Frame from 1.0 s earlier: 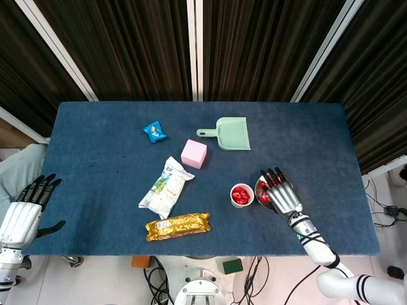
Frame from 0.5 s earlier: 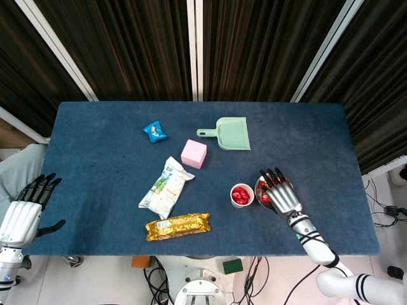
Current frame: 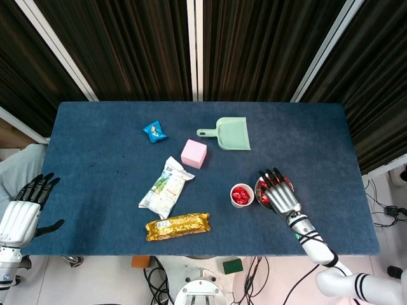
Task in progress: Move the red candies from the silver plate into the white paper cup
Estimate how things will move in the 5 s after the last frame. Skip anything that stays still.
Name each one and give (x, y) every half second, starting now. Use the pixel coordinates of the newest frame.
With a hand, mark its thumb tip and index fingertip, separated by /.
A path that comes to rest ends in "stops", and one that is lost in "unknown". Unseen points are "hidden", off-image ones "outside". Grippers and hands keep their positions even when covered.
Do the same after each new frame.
red wrapped candy: (265, 198) (265, 198) (266, 198) (266, 196) (253, 191) (243, 193) stops
red wrapped candy: (263, 186) (263, 186) (263, 186) (263, 186) hidden hidden (265, 186) (265, 186) (265, 188) (261, 185) (246, 191)
right robot hand: (266, 201)/(262, 187) (267, 201)/(261, 188) (268, 201)/(262, 188) (267, 198)/(262, 186) (255, 194)/(250, 180) (256, 195)/(250, 178) (273, 194)/(266, 173) (271, 193)/(265, 178) (269, 192)/(265, 180) (263, 189)/(261, 178) (248, 195)/(245, 185)

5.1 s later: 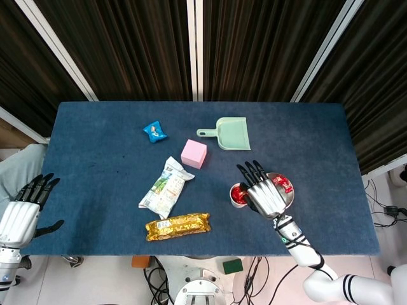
red wrapped candy: hidden hidden hidden (277, 203) (277, 203) (277, 203) (275, 204) (274, 203) (268, 197) (250, 192) (241, 196)
right robot hand: (245, 196)/(242, 186) (251, 199)/(240, 175) (269, 200)/(261, 178) (281, 203)/(277, 190) (280, 205)/(273, 189) (279, 205)/(269, 187) (278, 206)/(269, 188) (277, 206)/(270, 190) (271, 200)/(266, 187) (253, 194)/(250, 184) (245, 197)/(241, 188)

